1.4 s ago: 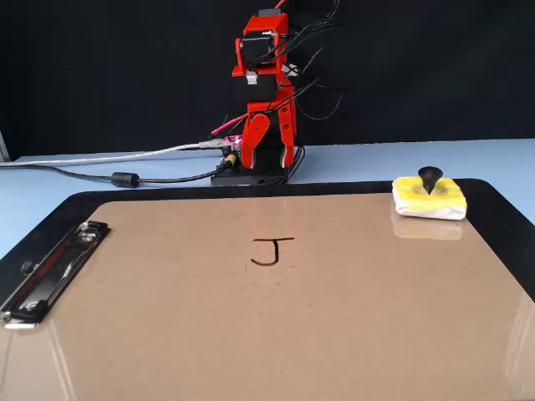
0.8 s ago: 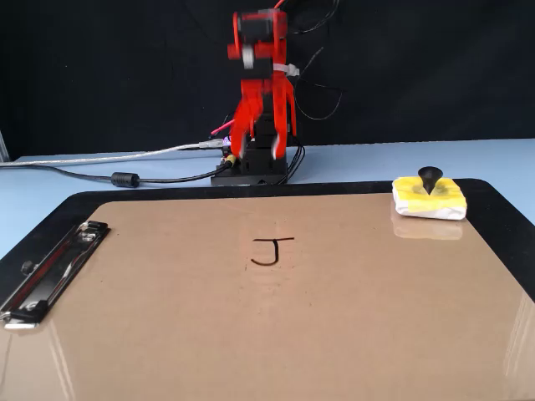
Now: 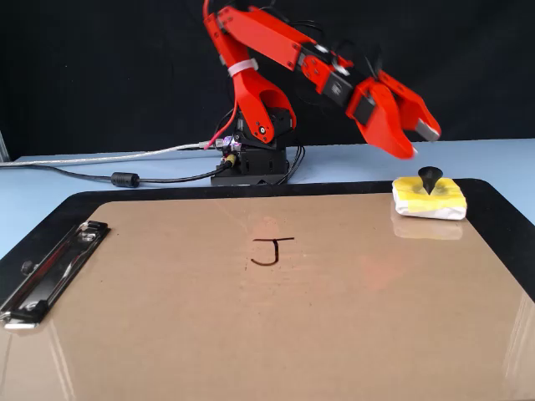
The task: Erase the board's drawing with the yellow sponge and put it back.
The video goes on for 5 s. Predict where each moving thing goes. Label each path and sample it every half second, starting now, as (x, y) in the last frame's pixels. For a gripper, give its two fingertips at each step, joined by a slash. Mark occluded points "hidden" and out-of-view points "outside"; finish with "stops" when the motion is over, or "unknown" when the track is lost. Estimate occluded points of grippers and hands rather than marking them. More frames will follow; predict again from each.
yellow sponge with black knob: (429, 196) (429, 197) (429, 197) (416, 176) (266, 195) (269, 226) (259, 229) (249, 232) (237, 252) (250, 226) (260, 225)
red robot gripper: (412, 157)/(437, 139) (422, 198)/(444, 177) (431, 196)/(446, 178) (417, 175)/(436, 162) (252, 195)/(278, 195) (255, 222)/(283, 223) (244, 229)/(268, 230) (233, 235)/(253, 236) (218, 254)/(240, 256) (235, 228)/(253, 230) (247, 226)/(267, 228)

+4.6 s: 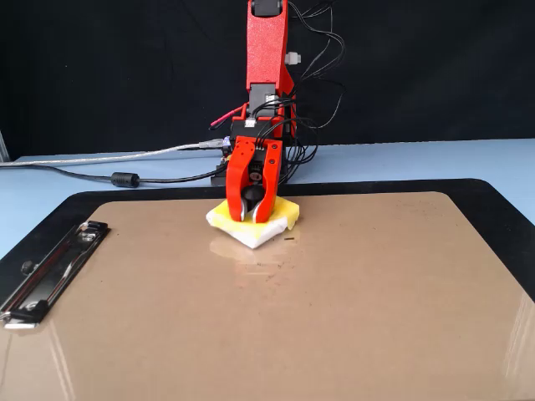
yellow sponge with black knob: (253, 218) (262, 226) (264, 221) (267, 215) (269, 209) (272, 215) (278, 212) (310, 204) (420, 173) (427, 192) (428, 195)
red robot gripper: (240, 221)/(257, 222) (248, 227)/(269, 229) (252, 222)/(272, 224) (255, 217)/(275, 218) (258, 212)/(278, 213) (261, 218)/(281, 218) (270, 214)/(288, 215) (308, 206)/(326, 203) (435, 172)/(450, 158) (439, 187)/(457, 169) (309, 144)/(349, 137)

